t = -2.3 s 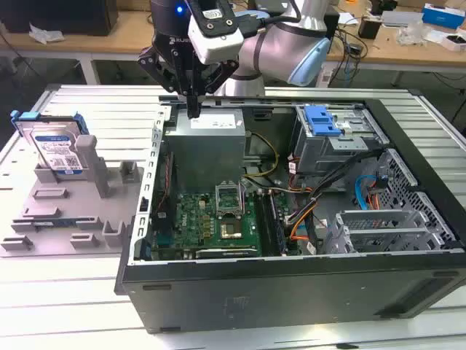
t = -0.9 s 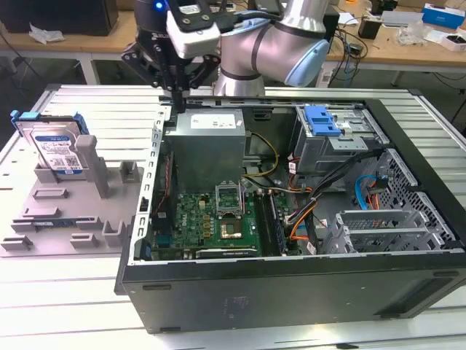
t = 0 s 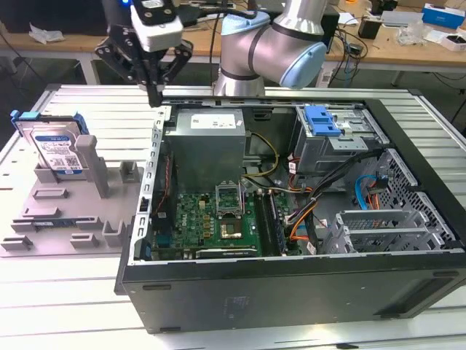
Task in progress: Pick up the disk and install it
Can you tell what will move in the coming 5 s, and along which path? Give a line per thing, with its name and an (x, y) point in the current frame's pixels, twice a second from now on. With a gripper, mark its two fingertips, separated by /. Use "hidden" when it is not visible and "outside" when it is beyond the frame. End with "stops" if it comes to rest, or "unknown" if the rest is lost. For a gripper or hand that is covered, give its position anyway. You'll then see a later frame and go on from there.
gripper: (153, 104)/(153, 104) (137, 101)/(136, 101) (122, 100)/(122, 100) (103, 101)/(102, 101) (84, 101)/(84, 101) (69, 100)/(69, 100) (57, 99)/(56, 99) (52, 98)/(52, 98) stops

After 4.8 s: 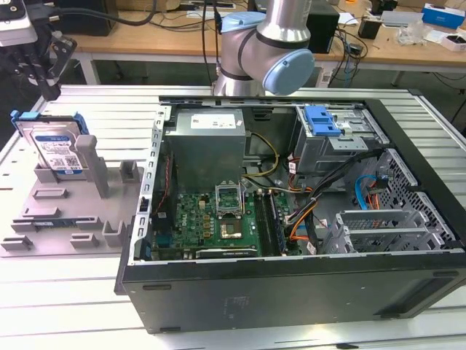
gripper: (51, 98)/(51, 98) (50, 98)/(50, 98) (50, 98)/(50, 98) (49, 98)/(49, 98) (49, 98)/(48, 98) (54, 98)/(41, 100) (60, 96)/(33, 101) (59, 96)/(33, 102) (58, 96)/(33, 104) stops

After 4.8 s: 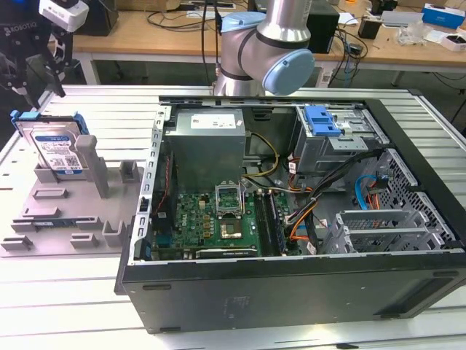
gripper: (57, 96)/(34, 106) (55, 97)/(35, 108) (54, 97)/(37, 109) (53, 98)/(38, 111) (52, 98)/(40, 111) (52, 98)/(40, 111) (53, 98)/(42, 112) (56, 98)/(46, 111) (56, 97)/(46, 110) (52, 93)/(43, 106) (44, 95)/(34, 108)

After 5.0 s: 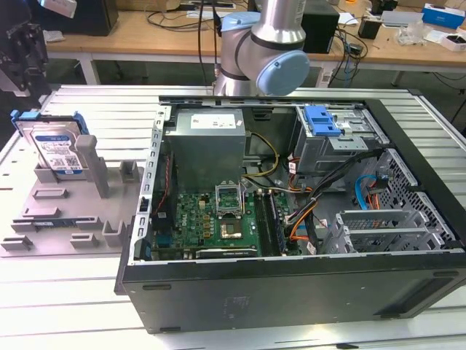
gripper: (44, 95)/(34, 108) (36, 97)/(26, 110) (34, 103)/(25, 115) (36, 108)/(26, 121) (35, 110)/(26, 123) (36, 113)/(27, 126) (37, 115)/(28, 128) (38, 117)/(29, 131) (39, 119)/(31, 132) stops

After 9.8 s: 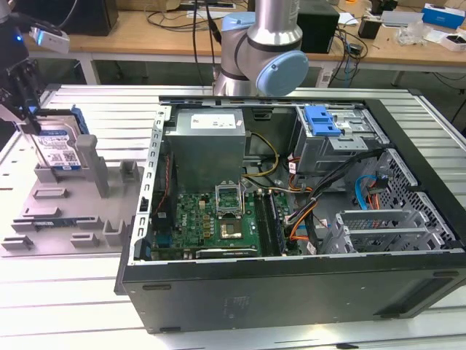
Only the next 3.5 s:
hard disk in blue caddy: (54, 141) (52, 136) (48, 124) (41, 108) (36, 95) (31, 82) (26, 69) (22, 56)
gripper: (38, 124)/(32, 133) (34, 117)/(28, 126) (27, 104)/(20, 113) (17, 85)/(10, 94) (8, 66)/outside outside outside outside

